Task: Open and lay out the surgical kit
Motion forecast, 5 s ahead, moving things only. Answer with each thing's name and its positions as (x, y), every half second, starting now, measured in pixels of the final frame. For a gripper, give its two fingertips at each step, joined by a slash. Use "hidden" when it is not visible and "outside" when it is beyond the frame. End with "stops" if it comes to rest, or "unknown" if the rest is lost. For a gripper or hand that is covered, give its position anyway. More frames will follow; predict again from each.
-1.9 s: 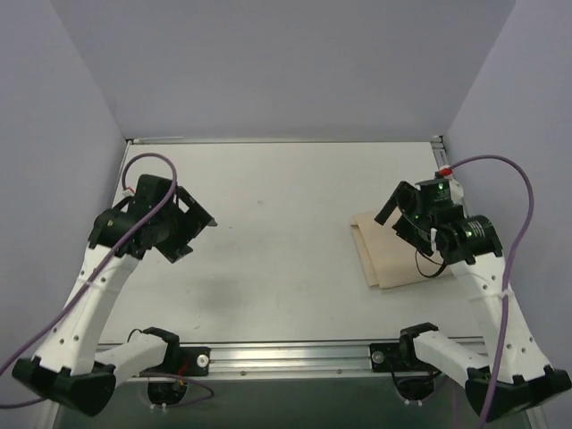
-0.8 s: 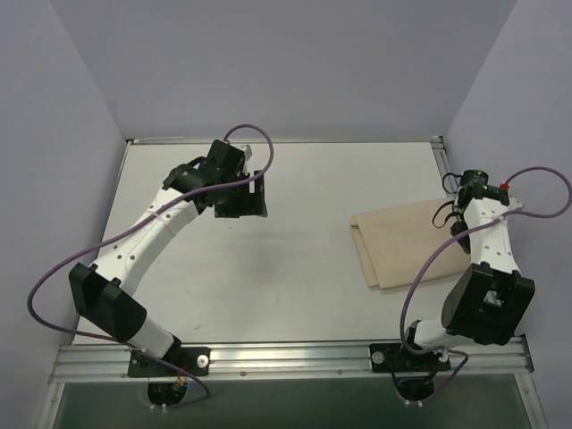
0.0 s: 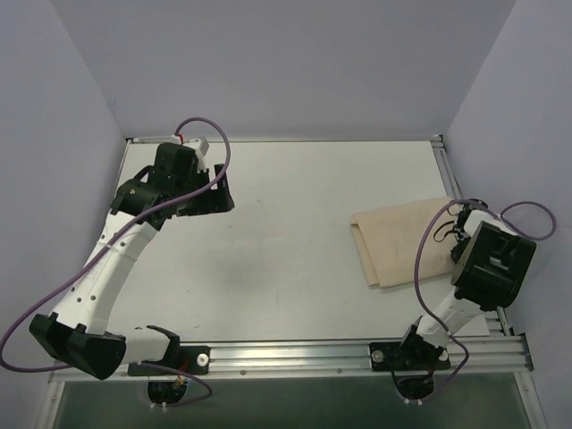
beige cloth wrap: (409, 243) (360, 223) (323, 212) (312, 213) (310, 214) (310, 214) (310, 214) (309, 215) (281, 221) (268, 226) (266, 227)
robot's left gripper: (204, 207)/(232, 204) (199, 201)/(228, 198) (198, 205)/(225, 202) (229, 211)/(250, 208) (246, 211)/(266, 208) (252, 214)/(272, 213) (255, 217)/(274, 217) (228, 209)/(249, 208) (166, 235)/(187, 223) (171, 243)/(193, 231) (211, 238)/(231, 227)
robot's right gripper: (465, 275)/(467, 277) (420, 221)/(423, 222) (363, 194)/(366, 194) (354, 205)/(377, 214) (343, 224)/(357, 231) (346, 227)/(361, 234) (350, 231)/(354, 233) (311, 195)/(314, 195) (223, 240)/(227, 238) (233, 224)/(249, 218) (265, 218)/(281, 210)

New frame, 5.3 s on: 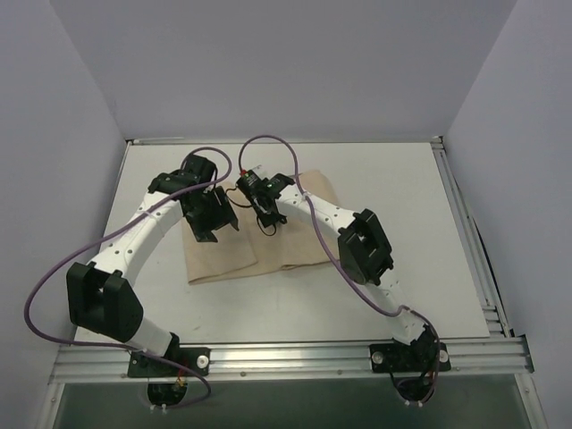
beige cloth wrap: (266, 227) (268, 226) (286, 223) (303, 220) (303, 220) (303, 220) (303, 220) (296, 220) (279, 224) (272, 226) (272, 226)
robot's left gripper: (217, 238)/(237, 227) (214, 239)/(233, 228) (223, 228)/(243, 219) (215, 217)/(239, 211) (222, 216)/(246, 213) (218, 224)/(237, 224) (215, 208)/(215, 208) (154, 217)/(157, 216) (134, 214)/(157, 202) (176, 200)/(177, 199) (211, 233)/(211, 233)
robot's right gripper: (274, 221)/(284, 215) (285, 208)/(289, 206) (391, 181)/(411, 182) (369, 189)/(394, 193) (365, 197)/(388, 202) (365, 196)/(388, 202) (363, 198)/(386, 204) (355, 200)/(377, 204) (340, 207)/(362, 210) (353, 205)/(372, 210) (412, 212)/(429, 223)

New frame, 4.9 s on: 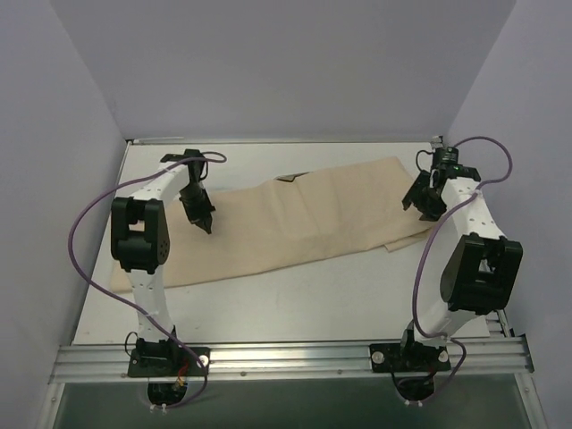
beige cloth wrap: (272, 226) (266, 224) (256, 220) (256, 220) (256, 220) (252, 219) (241, 219) (230, 218) stops
robot's left gripper: (210, 232)/(210, 232) (202, 231)/(202, 231) (191, 226)/(191, 226) (191, 226)/(191, 226) (192, 226)/(192, 226) (195, 226)/(195, 226) stops
robot's right gripper: (406, 208)/(421, 218) (418, 232)/(432, 245) (402, 248)/(414, 260) (405, 231)/(422, 246) (412, 214)/(432, 228) (396, 207)/(399, 208) (286, 221)/(304, 216) (338, 203)/(359, 210) (331, 222)/(349, 232) (330, 230)/(345, 239) (328, 224)/(346, 233)

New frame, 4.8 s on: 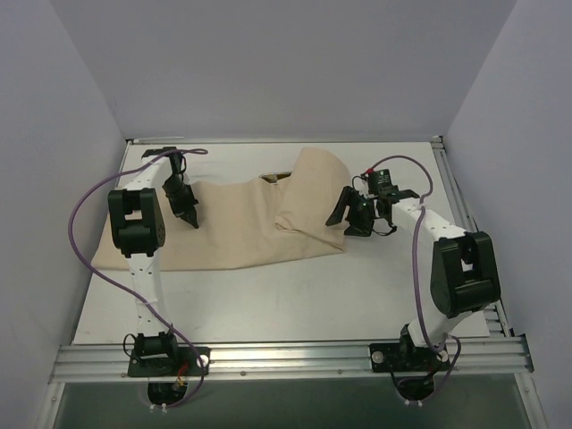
beige cloth wrap: (227, 218) (227, 218) (227, 218) (228, 218) (252, 217) (281, 219) stops
robot's left gripper: (197, 226)/(197, 226) (197, 226)/(197, 226) (197, 226)/(197, 226) (197, 226)/(197, 226) (195, 226)/(195, 226) (196, 226)/(196, 226) (195, 222)/(195, 222) (200, 218)/(200, 218) stops
robot's right gripper: (328, 223)/(345, 232) (329, 230)/(347, 240) (326, 234)/(343, 243) (334, 235)/(339, 238) (390, 209)/(394, 210) (467, 236)/(471, 237) (444, 193)/(466, 202) (421, 172)/(437, 183) (401, 162)/(413, 176) (395, 168)/(406, 181) (394, 169)/(401, 180)

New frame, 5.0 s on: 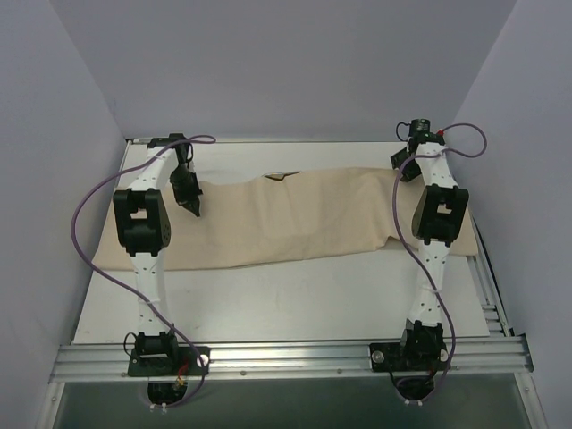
robot's left gripper: (199, 215)/(199, 215) (191, 213)/(197, 210) (176, 201)/(188, 190) (147, 177)/(154, 164) (135, 191)/(142, 181) (139, 191)/(144, 183) (144, 193)/(150, 185) (143, 197)/(152, 187) (142, 195)/(151, 184) (144, 194)/(151, 185) (148, 191)/(151, 186)
robot's right gripper: (394, 169)/(402, 180) (395, 171)/(397, 175) (387, 160)/(390, 162) (358, 146)/(361, 148) (364, 169)/(366, 171) (383, 173)/(386, 175) (415, 183)/(419, 185) (412, 210)/(414, 212) (409, 215)/(412, 217) (408, 218)/(410, 220) (416, 228)/(418, 230)

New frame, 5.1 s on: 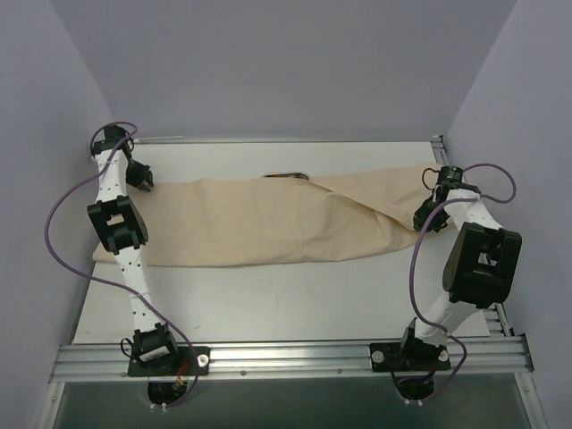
robot's left gripper: (148, 190)/(151, 186) (150, 189)/(150, 189) (157, 182)/(165, 174) (147, 186)/(155, 176) (145, 185)/(155, 176) (152, 183)/(156, 181) (151, 184)/(151, 184) (146, 175)/(146, 175) (157, 203)/(157, 203) (149, 236)/(149, 236) (148, 216)/(148, 216)
robot's right gripper: (415, 228)/(418, 230) (413, 227)/(415, 229) (408, 220)/(410, 222) (407, 219)/(409, 222) (404, 226)/(406, 228) (404, 221)/(406, 223) (402, 219)/(405, 221) (400, 190)/(403, 191) (408, 212)/(411, 214) (410, 234)/(413, 236) (410, 218)/(413, 220)

